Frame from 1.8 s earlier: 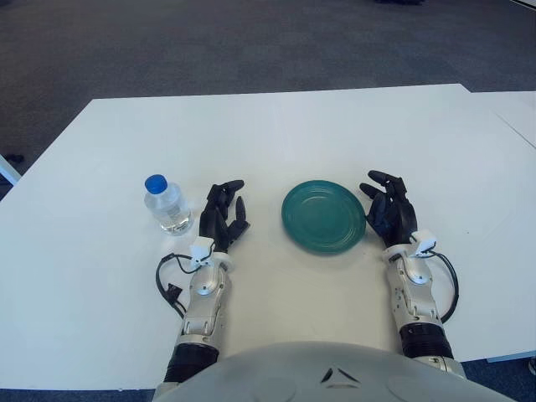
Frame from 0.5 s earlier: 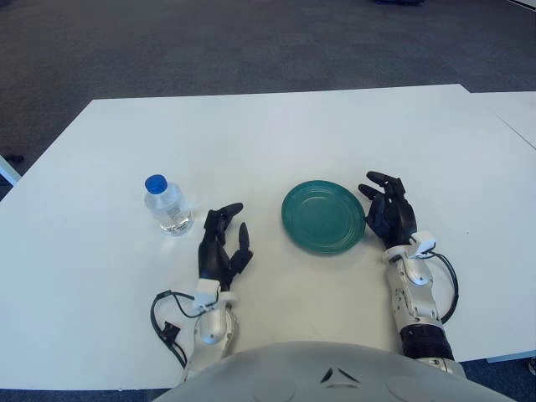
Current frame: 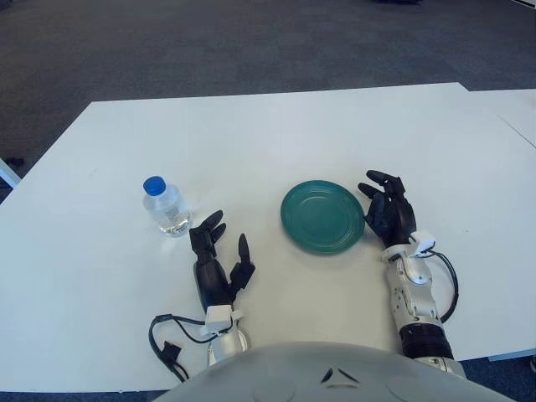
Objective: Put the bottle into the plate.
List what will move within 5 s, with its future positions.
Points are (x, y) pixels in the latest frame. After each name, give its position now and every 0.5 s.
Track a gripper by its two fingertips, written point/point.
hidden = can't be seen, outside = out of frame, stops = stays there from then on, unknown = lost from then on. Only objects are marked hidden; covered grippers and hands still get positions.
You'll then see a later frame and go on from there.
clear water bottle with blue cap: (168, 207) (168, 207) (168, 207) (168, 207) (168, 207) (168, 207) (170, 204) (174, 195) (177, 188) stops
left gripper: (243, 234)/(221, 211) (249, 238)/(212, 214) (250, 250)/(194, 220) (250, 252)/(180, 222) (246, 240)/(165, 220) (241, 230)/(151, 220) (240, 216)/(153, 212) (238, 192)/(156, 194) (226, 182)/(148, 191) (208, 183)/(134, 202) (189, 184)/(121, 213)
right gripper: (376, 194)/(367, 173) (376, 192)/(367, 171) (374, 190)/(364, 170) (375, 189)/(364, 170) (379, 188)/(369, 168) (385, 187)/(374, 167) (390, 188)/(379, 168) (392, 187)/(381, 167) (396, 187)/(384, 167) stops

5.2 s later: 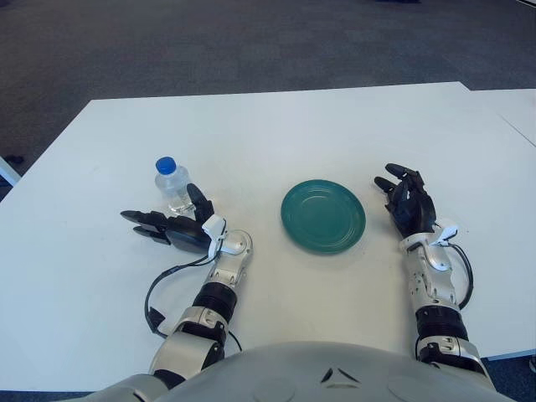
clear water bottle with blue cap: (177, 188) (177, 188) (177, 188) (179, 184) (178, 181) (178, 177) (181, 169) (184, 167) (206, 173) (241, 179) (259, 175)
left gripper: (189, 184)/(121, 213) (193, 182)/(128, 204) (199, 177)/(140, 190) (200, 174)/(145, 182) (199, 171)/(144, 177) (196, 166)/(146, 169) (197, 163)/(155, 161) (200, 166)/(162, 159) (223, 174)/(190, 160) (257, 182)/(234, 159) (276, 180)/(258, 151)

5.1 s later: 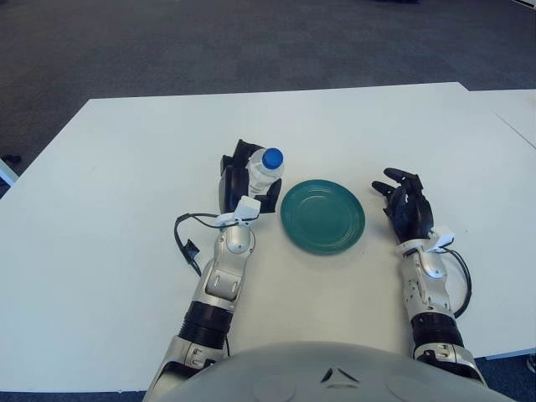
clear water bottle with blue cap: (263, 174) (286, 167) (297, 177) (303, 186) (324, 203) (323, 199) (322, 196) (323, 194) (332, 196) (332, 198) (322, 200)
left gripper: (280, 179)/(263, 149) (301, 178)/(289, 142) (311, 188)/(300, 153) (316, 198)/(306, 165) (335, 218)/(331, 182) (335, 212)/(329, 178) (336, 208)/(327, 176) (338, 206)/(326, 174) (349, 208)/(334, 173) (349, 214)/(329, 167) (338, 220)/(310, 158)
right gripper: (399, 189)/(384, 171) (394, 188)/(381, 171) (391, 189)/(379, 171) (388, 192)/(375, 173) (383, 194)/(371, 178) (382, 193)/(372, 179) (381, 192)/(374, 181) (380, 192)/(372, 180) (375, 192)/(367, 179) (372, 190)/(363, 174) (372, 187)/(362, 168)

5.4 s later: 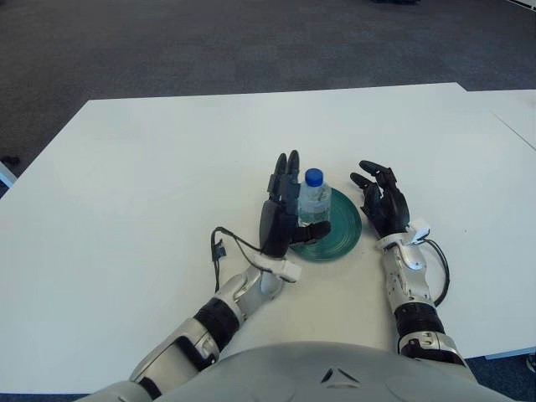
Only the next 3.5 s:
left gripper: (329, 225)/(295, 151) (294, 210)/(257, 144) (265, 192)/(227, 138) (243, 177)/(211, 141) (235, 186)/(238, 173) (226, 189)/(229, 175) (225, 192)/(229, 177) (234, 194)/(238, 181)

